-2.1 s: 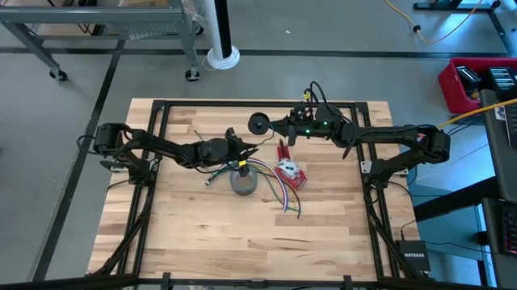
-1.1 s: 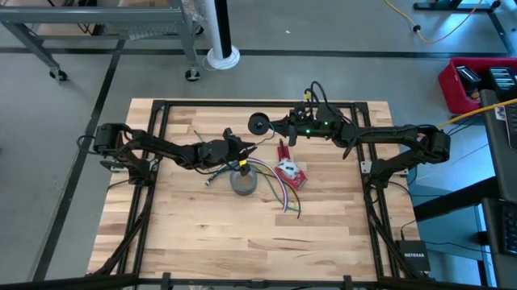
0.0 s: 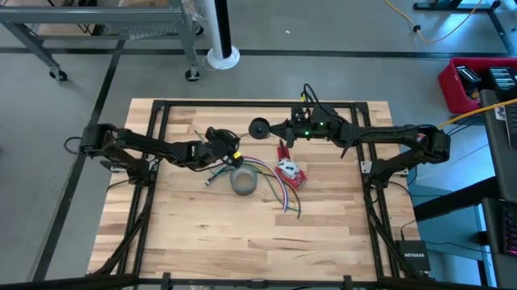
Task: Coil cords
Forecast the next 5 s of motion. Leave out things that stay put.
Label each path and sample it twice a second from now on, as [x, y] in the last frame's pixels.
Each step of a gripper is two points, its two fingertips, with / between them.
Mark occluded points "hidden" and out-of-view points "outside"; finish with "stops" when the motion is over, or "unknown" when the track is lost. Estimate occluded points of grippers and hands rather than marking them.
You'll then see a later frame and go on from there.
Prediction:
black wire spool: [259, 129] [263, 129] [259, 138] [258, 135] [262, 137] [265, 139] [268, 137] [271, 133] [272, 127] [268, 126] [264, 125]
thin green wire: [225, 147] [221, 150] [222, 151] [223, 151] [223, 155] [224, 159] [227, 162] [232, 164] stops
robot's left gripper: [240, 139]/[240, 139] [232, 136]/[232, 136] [234, 137]/[234, 137] [236, 142]/[236, 142] [229, 143]/[229, 143] [234, 132]/[234, 132] [242, 125]/[242, 125] [259, 130]/[259, 130] [274, 135]/[274, 135] [267, 141]/[267, 141] [256, 135]/[256, 136]
robot's right gripper: [267, 129]/[267, 129] [271, 131]/[271, 131] [268, 139]/[268, 139] [267, 136]/[267, 136] [267, 137]/[268, 137] [272, 142]/[272, 142] [277, 137]/[277, 137] [280, 135]/[280, 134] [278, 127]/[278, 127] [275, 122]/[275, 122] [272, 126]/[272, 126]

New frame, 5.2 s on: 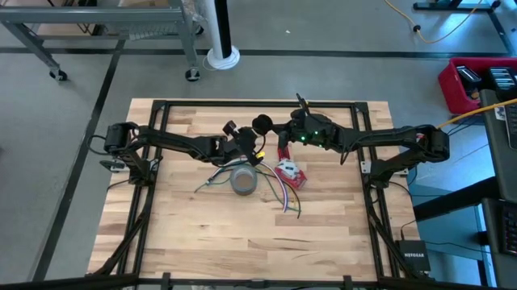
black wire spool: [263, 125] [263, 125] [263, 125] [264, 130] [267, 139] stops
robot's left gripper: [255, 134]/[256, 136] [254, 133]/[258, 137] [255, 134]/[255, 135] [242, 132]/[242, 132] [246, 129]/[246, 129] [246, 124]/[246, 126] [249, 123]/[250, 124] [253, 127]/[254, 128] stops
robot's right gripper: [270, 127]/[270, 127] [269, 127]/[269, 127] [269, 126]/[269, 126] [271, 134]/[271, 134] [276, 143]/[276, 143] stops

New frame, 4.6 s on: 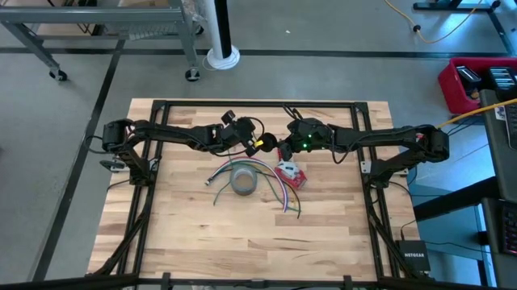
thin green wire: [232, 163] [232, 163] [231, 163] [231, 164] [230, 164] [230, 163] [231, 160] [231, 156] [232, 153] [234, 150] [238, 148]
robot's left gripper: [252, 126]/[253, 127] [249, 127]/[252, 130] [241, 128]/[246, 135] [241, 130]/[246, 136] [239, 134]/[243, 139] [244, 134]/[244, 135] [242, 126]/[242, 126] [243, 127]/[243, 127] [251, 126]/[251, 126] [253, 117]/[253, 117] [259, 120]/[259, 120]

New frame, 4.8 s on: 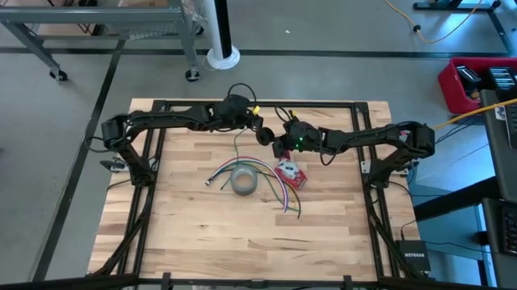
black wire spool: [265, 136] [265, 133] [267, 130] [271, 125] [275, 121] [269, 123] [265, 124] [264, 121] [262, 119] [261, 117] [258, 118]
thin green wire: [238, 149] [240, 148] [242, 146] [244, 146] [246, 145] stops
robot's left gripper: [259, 119]/[259, 119] [254, 111]/[254, 111] [258, 113]/[258, 113] [256, 124]/[256, 124] [267, 120]/[267, 120] [268, 115]/[268, 115] [273, 126]/[273, 126] [271, 134]/[271, 134] [269, 129]/[269, 129] [273, 130]/[273, 130] [271, 135]/[271, 135]
robot's right gripper: [272, 140]/[272, 140] [268, 145]/[268, 145] [276, 131]/[276, 131] [283, 124]/[283, 124] [281, 126]/[282, 126] [272, 131]/[272, 131] [272, 127]/[272, 127] [272, 122]/[272, 122] [270, 121]/[270, 121] [265, 122]/[265, 122] [264, 123]/[264, 123]

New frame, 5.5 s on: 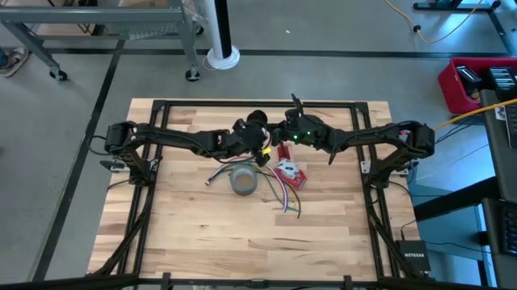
black wire spool: [257, 120] [257, 122] [257, 121] [259, 121] [261, 121] [262, 121] [263, 120] [263, 122] [259, 129] [261, 137] [263, 139]
robot's left gripper: [266, 137]/[267, 138] [258, 140]/[258, 141] [249, 144]/[251, 148] [239, 144]/[242, 148] [237, 143]/[240, 148] [233, 138]/[236, 142] [240, 138]/[240, 139] [226, 141]/[226, 141] [224, 141]/[224, 141] [217, 139]/[217, 139] [228, 139]/[228, 139]
robot's right gripper: [264, 124]/[264, 124] [263, 125]/[264, 125] [264, 125]/[264, 125] [266, 126]/[266, 126] [268, 127]/[268, 127] [269, 125]/[269, 125] [269, 125]/[269, 125] [271, 126]/[271, 126] [266, 132]/[266, 132] [267, 142]/[267, 142] [274, 138]/[274, 138]

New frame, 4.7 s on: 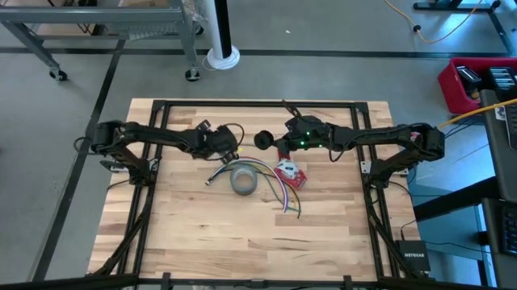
black wire spool: [263, 140] [263, 138] [258, 135] [254, 137] [261, 137] [267, 132] [265, 135] [257, 143] [258, 134] [254, 123] [258, 118]
thin green wire: [237, 148] [237, 146] [237, 143] [239, 144] [245, 143] [251, 141] [263, 147] [267, 155] stops
robot's left gripper: [223, 137]/[223, 137] [230, 135]/[230, 135] [226, 124]/[226, 124] [227, 125]/[227, 125] [238, 123]/[238, 123] [243, 132]/[243, 132] [257, 130]/[257, 130] [262, 145]/[262, 145] [266, 144]/[266, 144] [265, 153]/[265, 153] [263, 149]/[263, 149]
robot's right gripper: [272, 143]/[272, 143] [272, 141]/[272, 141] [264, 141]/[264, 141] [261, 141]/[261, 141] [268, 141]/[269, 141] [275, 135]/[275, 134] [273, 138]/[273, 137] [264, 145]/[264, 145] [263, 136]/[263, 136] [261, 126]/[261, 126] [265, 122]/[265, 122]

